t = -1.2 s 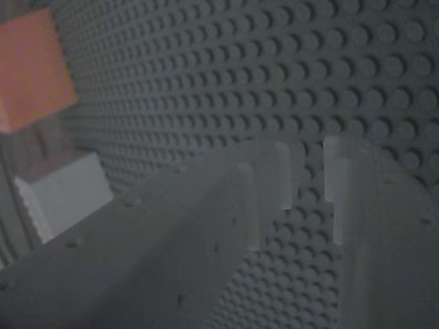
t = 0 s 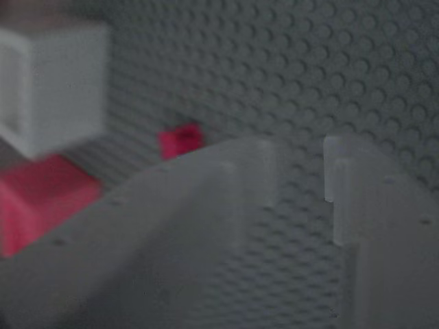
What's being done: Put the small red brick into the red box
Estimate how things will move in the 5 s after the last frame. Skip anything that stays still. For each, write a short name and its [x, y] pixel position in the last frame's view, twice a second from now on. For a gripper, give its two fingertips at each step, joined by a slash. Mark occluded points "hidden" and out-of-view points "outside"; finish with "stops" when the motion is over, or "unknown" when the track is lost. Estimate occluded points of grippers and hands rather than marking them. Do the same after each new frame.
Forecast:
small red brick: [182, 145] [179, 114] [202, 113] [243, 132] [284, 150] [292, 154] [292, 154] [312, 129] [337, 97] [352, 78] hidden
gripper: [285, 156]/[325, 155] [200, 149]/[325, 155] [186, 148]/[325, 155] [220, 151]/[326, 155] [254, 153]/[326, 155] [261, 154]/[327, 155] [261, 154]/[327, 155] [274, 155]/[326, 155] [291, 157]/[325, 155] [301, 158]/[325, 155] [302, 158]/[325, 155]

